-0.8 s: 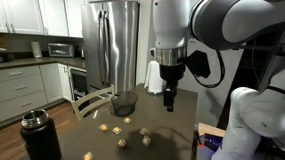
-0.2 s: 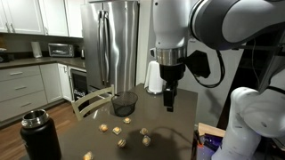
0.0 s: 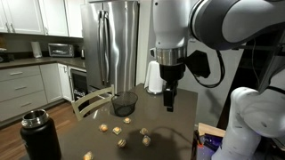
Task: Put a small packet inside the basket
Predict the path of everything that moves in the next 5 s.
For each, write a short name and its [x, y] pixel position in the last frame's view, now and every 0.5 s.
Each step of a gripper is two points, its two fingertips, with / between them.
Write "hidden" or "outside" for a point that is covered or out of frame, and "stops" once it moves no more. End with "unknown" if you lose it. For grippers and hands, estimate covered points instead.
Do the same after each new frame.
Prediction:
gripper: [174, 94]/[170, 109] [166, 95]/[161, 109] [152, 98]/[146, 111] [147, 104]/[141, 114] [148, 116]/[141, 125] [150, 124]/[142, 132] [146, 126]/[138, 133] [147, 123]/[139, 130] [148, 124]/[139, 131] [147, 127]/[141, 133] [145, 130]/[142, 133]

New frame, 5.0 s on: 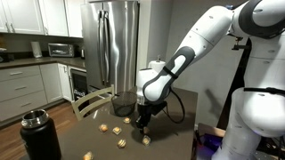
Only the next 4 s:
small wrapped orange packet: [145, 130] [144, 130] [145, 127] [134, 109] [124, 94] [122, 91] [126, 96] [128, 101] [129, 104]
gripper: [145, 130]/[142, 133] [144, 131]/[142, 133] [145, 127]/[143, 129] [136, 108]/[134, 110] [124, 94]/[121, 96] [122, 89]/[120, 90] [126, 87]/[123, 89] [130, 85]/[120, 88] [128, 86]/[116, 90]

